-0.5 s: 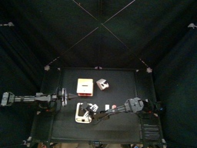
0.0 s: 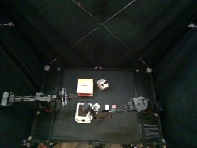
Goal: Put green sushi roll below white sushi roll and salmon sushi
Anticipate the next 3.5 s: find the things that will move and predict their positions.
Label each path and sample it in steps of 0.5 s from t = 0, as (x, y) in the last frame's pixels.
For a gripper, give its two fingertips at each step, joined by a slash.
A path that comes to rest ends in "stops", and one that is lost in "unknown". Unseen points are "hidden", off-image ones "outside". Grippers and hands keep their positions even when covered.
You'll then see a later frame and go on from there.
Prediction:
green sushi roll: (85, 109) (93, 111) (102, 113) (107, 113) stops
robot's right gripper: (88, 112)/(91, 107) (96, 116)/(99, 111) (106, 122)/(107, 116) (110, 123)/(110, 117) (110, 122)/(111, 116) (111, 121)/(112, 116) (110, 122)/(111, 116) (109, 123)/(110, 116)

